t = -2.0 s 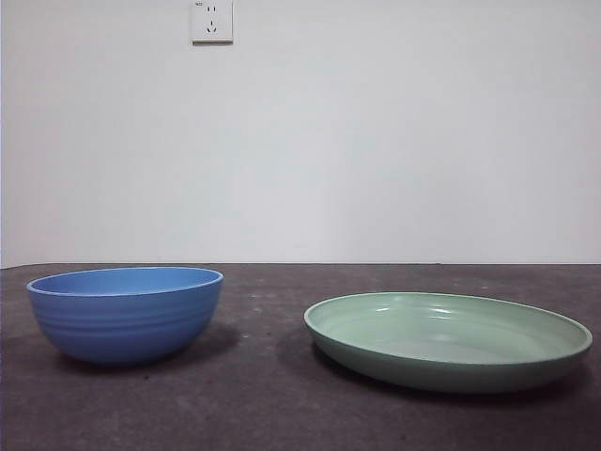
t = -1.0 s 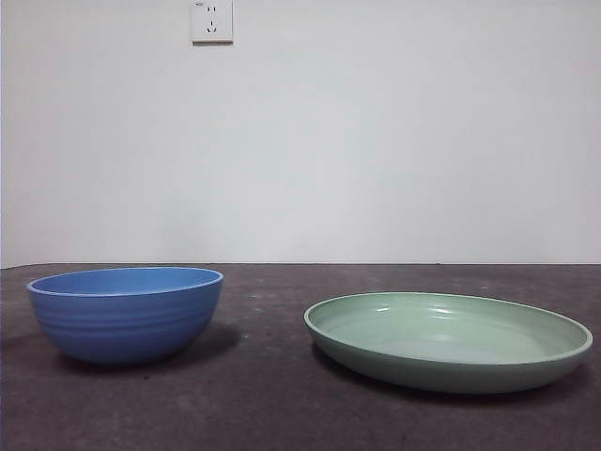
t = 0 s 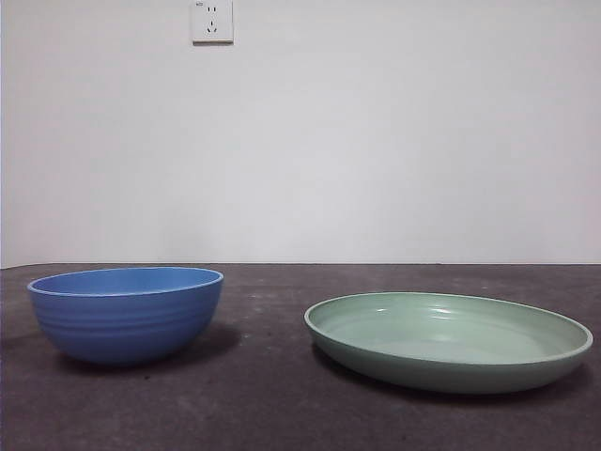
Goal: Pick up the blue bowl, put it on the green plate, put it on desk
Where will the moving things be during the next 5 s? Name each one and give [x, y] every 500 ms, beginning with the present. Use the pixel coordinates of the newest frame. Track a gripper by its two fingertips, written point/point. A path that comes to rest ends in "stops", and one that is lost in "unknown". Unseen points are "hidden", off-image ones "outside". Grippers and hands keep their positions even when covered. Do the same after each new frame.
blue bowl: [125, 315] [125, 315] [125, 315] [125, 315] [125, 315] [125, 315] [125, 315] [116, 306] [195, 242] [343, 246] [414, 285]
left black gripper: outside outside [76, 116]/[0, 150] [84, 194]/[0, 223] [95, 276]/[0, 303] [82, 288]/[19, 312] [69, 306]/[36, 314] [51, 308]/[39, 311] [135, 243]/[126, 246] [279, 247]/[270, 250] [343, 279]/[334, 281]

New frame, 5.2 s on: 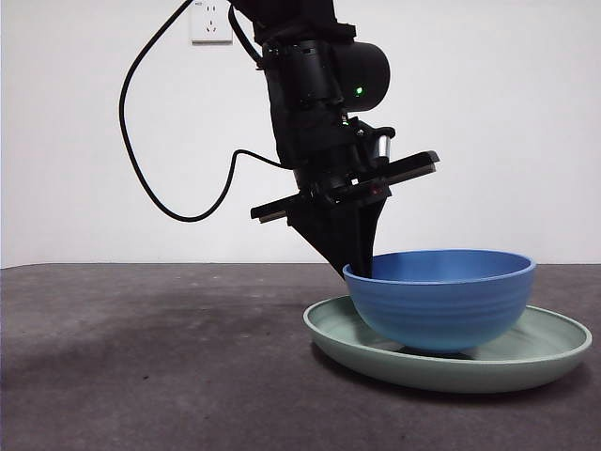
blue bowl: [439, 300] [436, 309] [436, 309] [436, 309] [436, 309] [436, 309] [436, 309] [436, 309] [436, 309] [432, 308] [391, 289]
green plate: [448, 342] [448, 342] [448, 342] [448, 342] [448, 342] [448, 342] [448, 342] [448, 342] [448, 342] [445, 342] [403, 323]
left black gripper: [366, 291]/[358, 293] [389, 220]/[314, 239] [366, 108]/[280, 145] outside outside outside outside outside outside outside outside
right black gripper: outside outside outside outside outside outside outside [564, 233]/[599, 259] [536, 309]/[587, 329] [531, 336]/[555, 342] [501, 320]/[511, 323]

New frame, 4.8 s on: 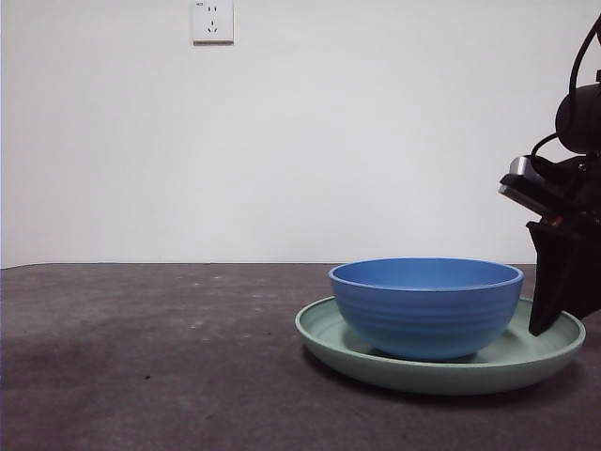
blue bowl: [426, 307] [332, 258] [276, 274] [260, 307] [260, 312] stops
green plate: [440, 341] [340, 293] [282, 309] [266, 342] stops
right black gripper: [533, 335]/[544, 337] [444, 294]/[454, 297] [394, 306]/[404, 309] [374, 318]/[401, 332] [362, 300]/[416, 330] outside outside outside outside outside outside

